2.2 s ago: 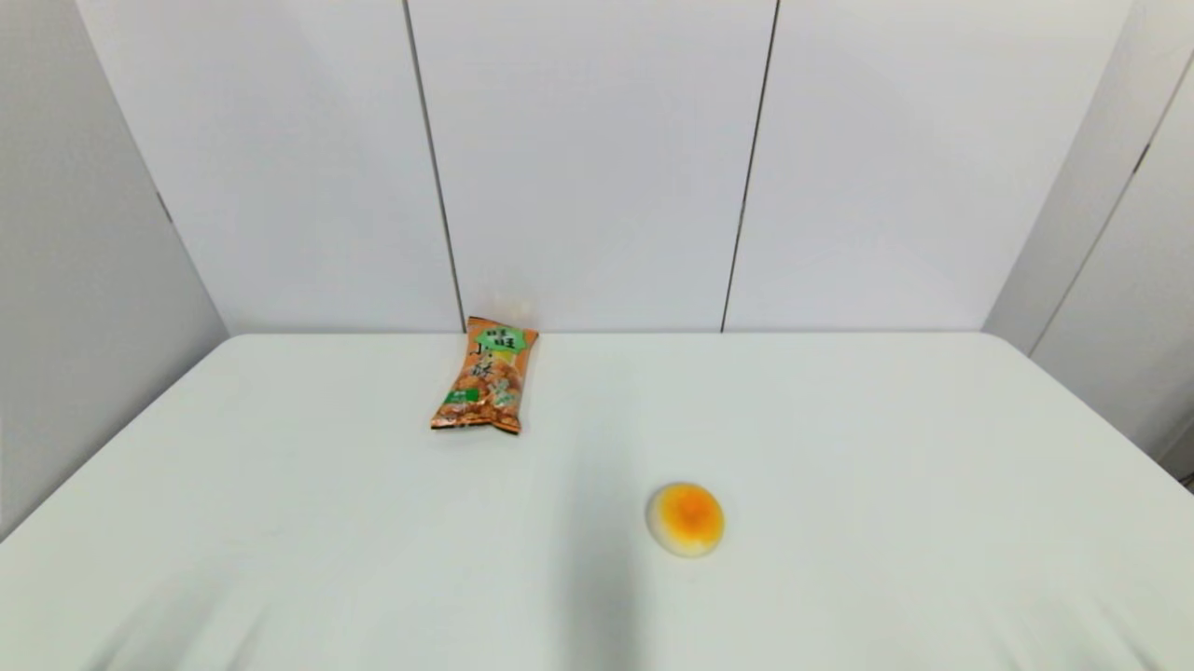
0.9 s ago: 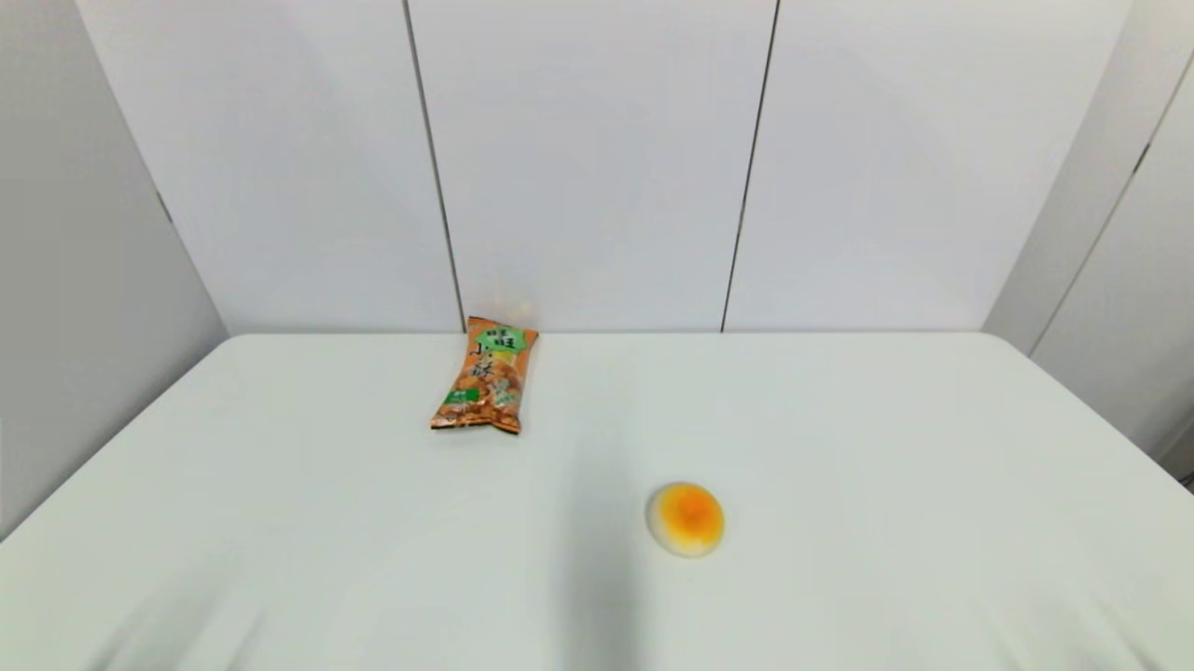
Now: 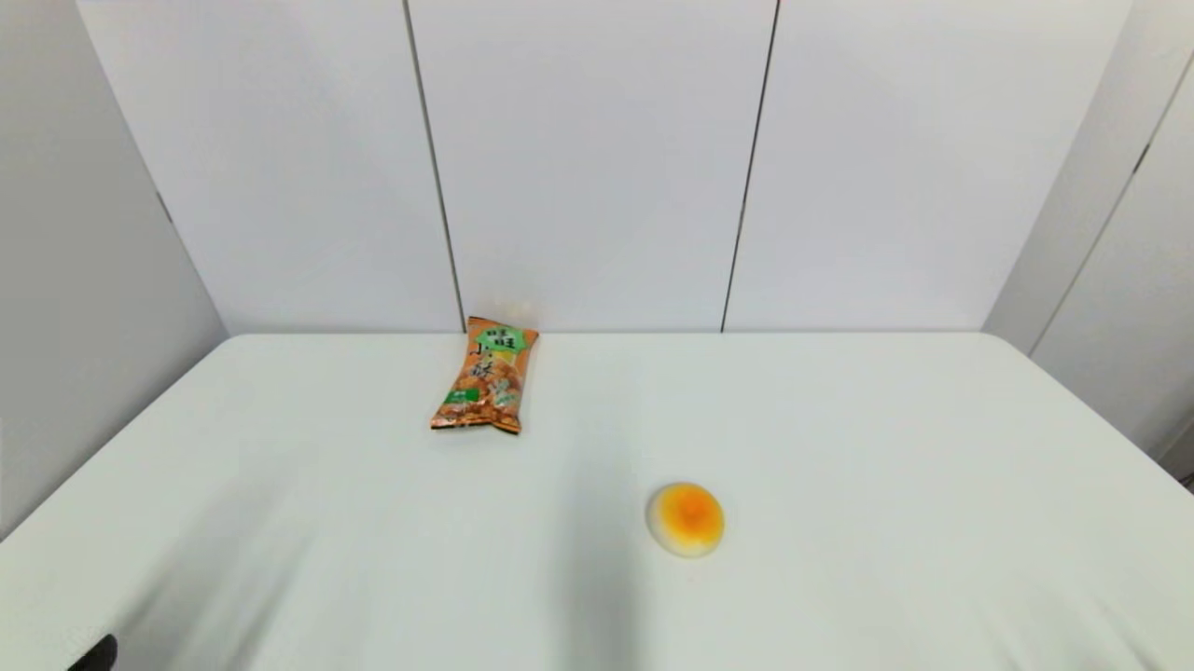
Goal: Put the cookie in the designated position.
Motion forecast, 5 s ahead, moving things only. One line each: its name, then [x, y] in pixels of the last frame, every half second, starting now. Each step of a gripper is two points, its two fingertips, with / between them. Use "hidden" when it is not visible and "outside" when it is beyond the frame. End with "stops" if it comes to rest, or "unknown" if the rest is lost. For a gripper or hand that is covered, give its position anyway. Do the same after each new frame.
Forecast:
robot's left gripper: outside/[110, 645] [64, 413]/[190, 444] [263, 291]/[357, 319] [410, 300]/[486, 321] [462, 329]/[535, 341] [454, 339]/[527, 350] [458, 351]/[529, 362] [458, 358]/[528, 370] stops

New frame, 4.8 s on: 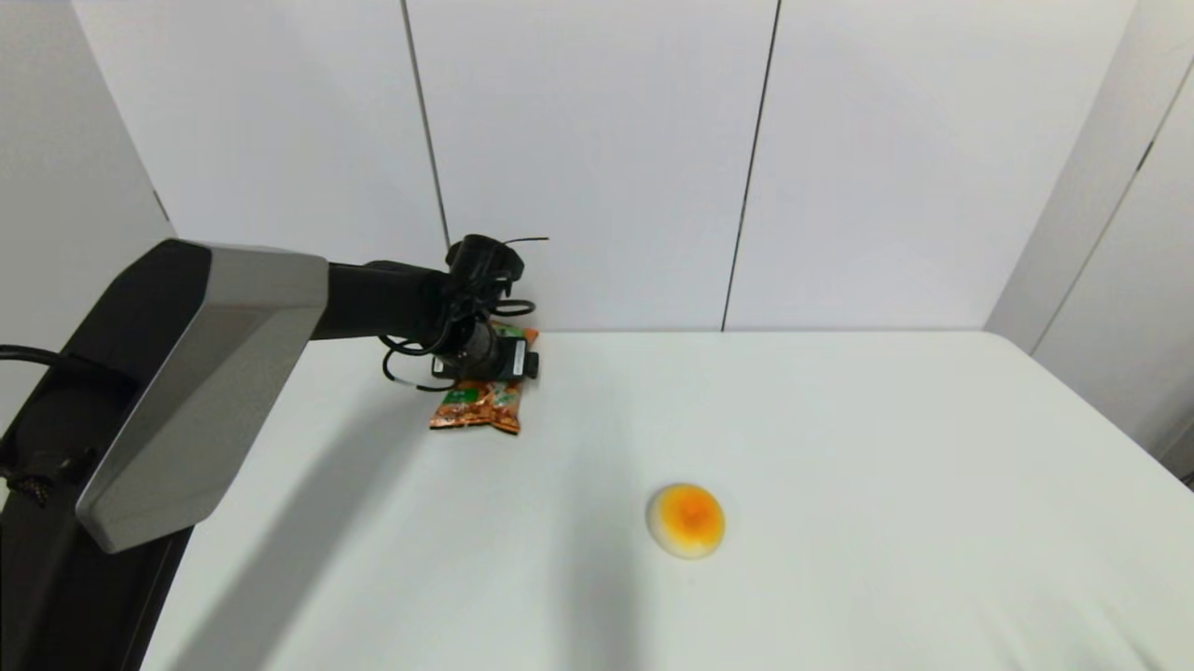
orange snack packet: [487, 378] [487, 378] [487, 378] [487, 378] [492, 378] [491, 373] [491, 368] [494, 361] [517, 357] [563, 355] [619, 375]
robot's left gripper: [466, 364]/[535, 370] [458, 363]/[528, 369] [462, 362]/[531, 368] [469, 363]/[538, 368] [479, 363]/[529, 367] [493, 361]/[516, 363] [495, 354]/[513, 356] [496, 343]/[513, 345] [513, 340]/[531, 345] [566, 329]/[581, 341] [623, 366]/[633, 380]

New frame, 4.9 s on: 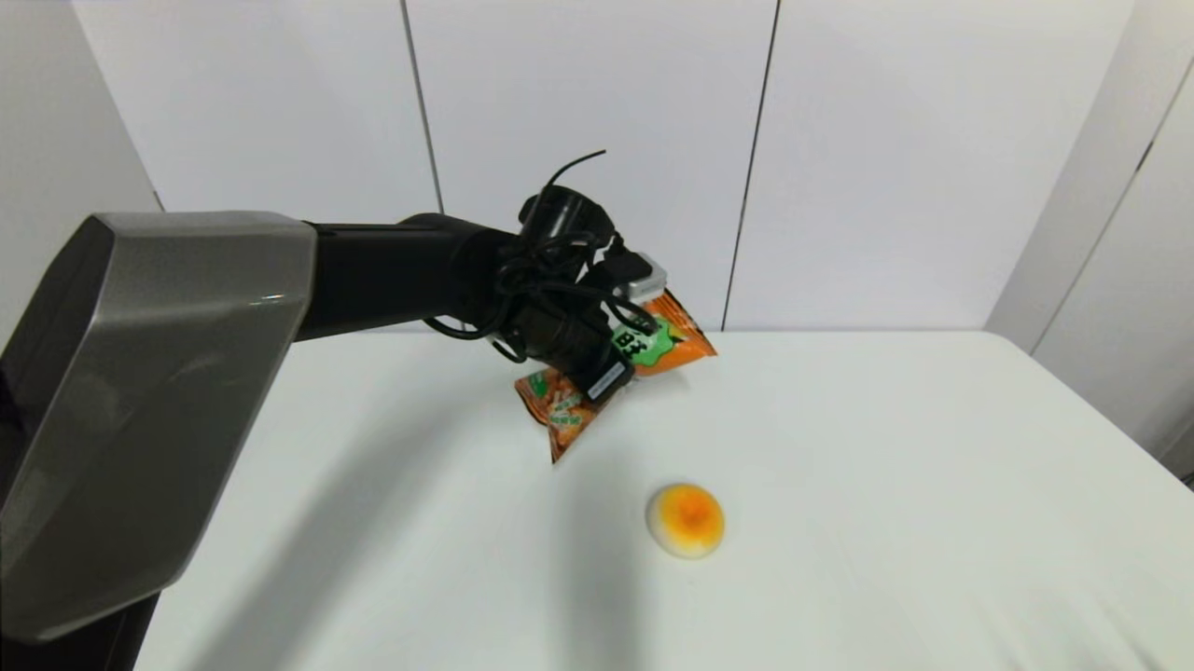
orange snack packet: [612, 369] [637, 389] [651, 388] [666, 402] [680, 416] [678, 425] [680, 437] stops
robot's left gripper: [614, 355]/[625, 368] [641, 384]/[648, 399] [653, 384]/[658, 401] [673, 394]/[675, 413] [686, 413]/[687, 432] [683, 424]/[684, 443] [682, 409]/[683, 461] [665, 370]/[668, 444] [601, 270]/[618, 363] [434, 180]/[479, 281] [167, 256]/[245, 330]

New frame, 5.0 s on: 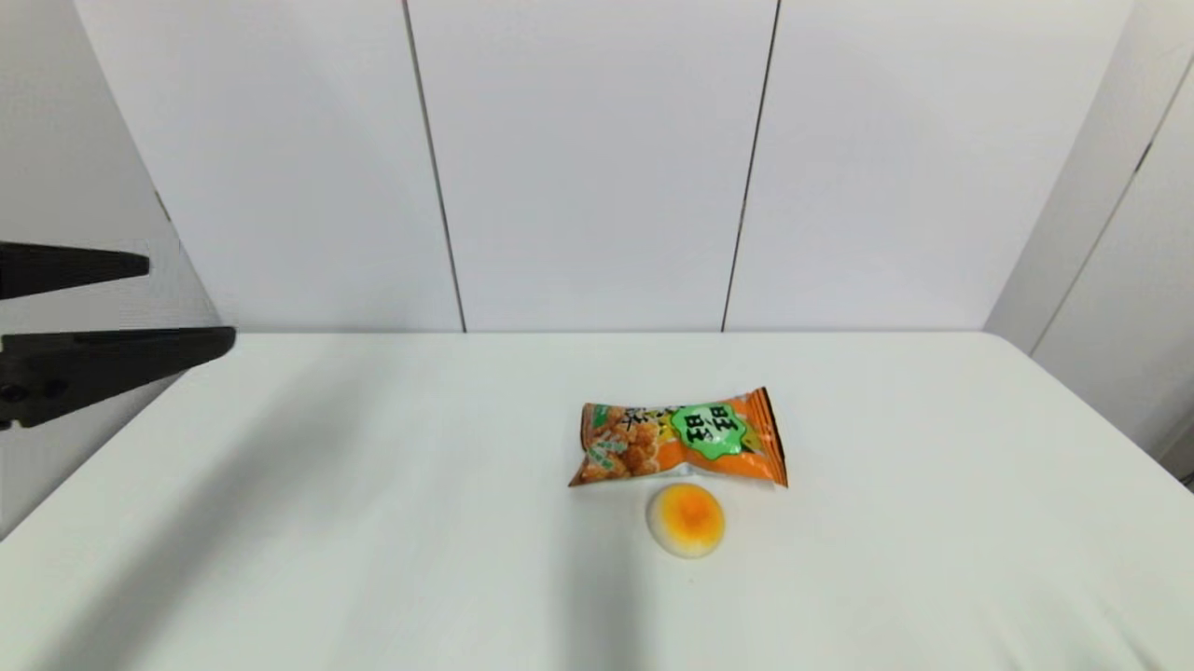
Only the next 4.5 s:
robot's left gripper: [167, 256]/[245, 330] outside/[93, 430] outside/[10, 618] outside outside outside stops

